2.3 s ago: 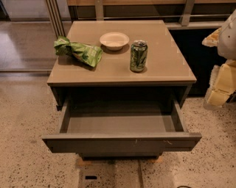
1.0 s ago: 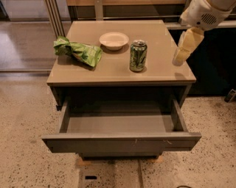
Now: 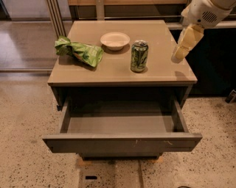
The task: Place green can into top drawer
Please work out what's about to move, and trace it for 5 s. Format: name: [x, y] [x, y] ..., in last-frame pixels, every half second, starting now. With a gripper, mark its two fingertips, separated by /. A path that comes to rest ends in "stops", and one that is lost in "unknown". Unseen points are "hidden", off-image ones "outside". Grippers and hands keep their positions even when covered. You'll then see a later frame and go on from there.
green soda can: [139, 56] [139, 56] [139, 56] [139, 56] [139, 56] [139, 56] [139, 56] [139, 55] [139, 56] [140, 58] [144, 61]
robot gripper with yellow fingers: [175, 61]/[180, 42] [162, 60]/[167, 43] [150, 59]/[154, 45] [139, 60]/[143, 46] [136, 64]/[139, 49] [134, 64]/[138, 50] [133, 62]/[136, 51] [133, 60]/[136, 53] [133, 60]/[136, 53] [135, 62]/[137, 55] [138, 66]/[140, 58]

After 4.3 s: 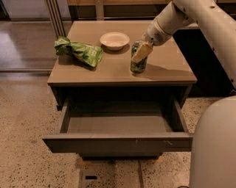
green soda can: [139, 57] [143, 60] [145, 71] [145, 74] [146, 85] [145, 99] [144, 112] [143, 112] [142, 117] [139, 117] [137, 116]
robot gripper with yellow fingers: [134, 61]/[136, 54] [137, 65]/[139, 57] [139, 76]/[142, 68] [140, 79]/[142, 71] [140, 91]/[141, 82] [139, 105]/[141, 96] [138, 118]/[139, 109] [137, 118]/[138, 109] [136, 121]/[138, 112] [134, 121]/[135, 112] [132, 120]/[133, 111]

